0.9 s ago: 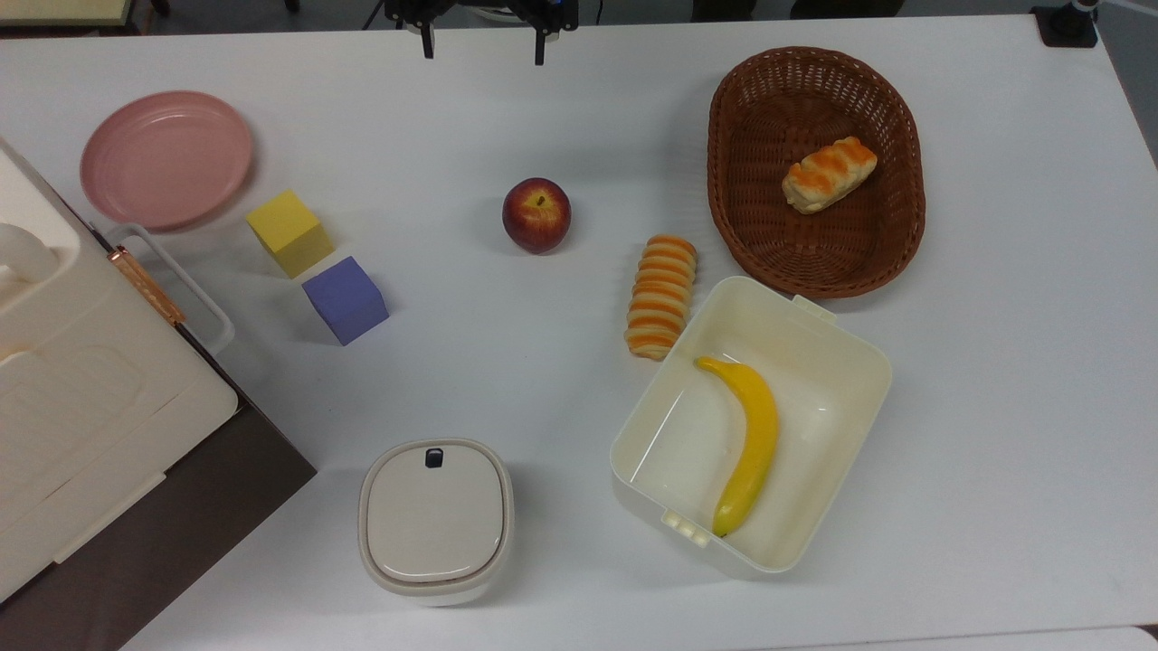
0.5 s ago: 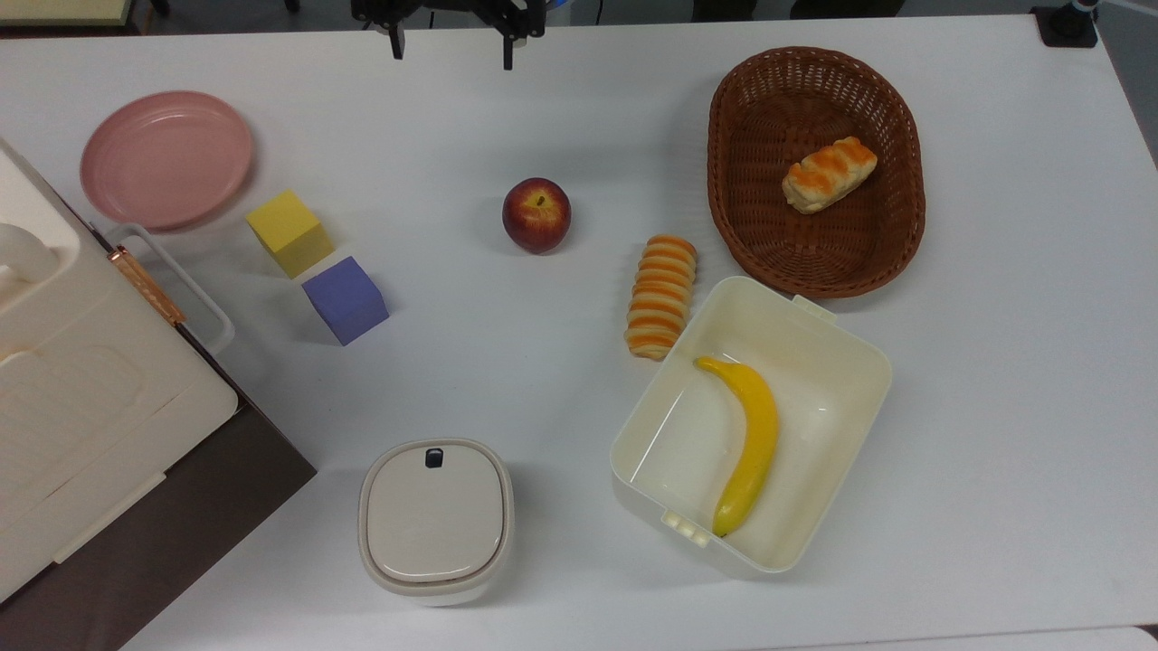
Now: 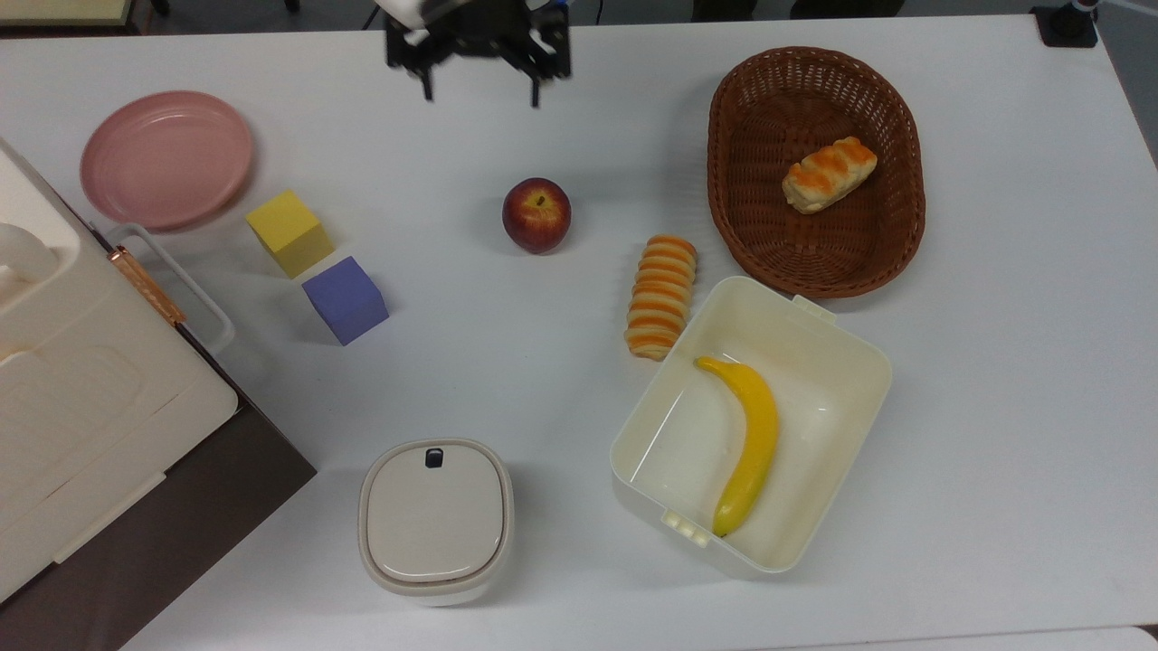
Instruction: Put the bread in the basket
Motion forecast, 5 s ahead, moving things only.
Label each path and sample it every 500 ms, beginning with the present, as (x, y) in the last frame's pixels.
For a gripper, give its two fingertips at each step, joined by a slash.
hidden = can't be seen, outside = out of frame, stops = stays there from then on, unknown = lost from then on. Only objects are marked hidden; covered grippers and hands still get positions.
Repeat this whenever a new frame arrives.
long striped bread roll: (662, 297) (662, 297) (662, 297) (662, 297) (658, 292) (643, 269) (704, 208) (762, 192) (754, 193) stops
gripper: (434, 94)/(530, 100) (532, 174)/(621, 168) (613, 241)/(695, 233) (632, 290)/(708, 283) (639, 307)/(686, 302) (622, 280)/(654, 278) (667, 207)/(700, 203) (770, 157)/(818, 148) (734, 168)/(813, 159) (525, 186)/(618, 194) (395, 111)/(492, 131)

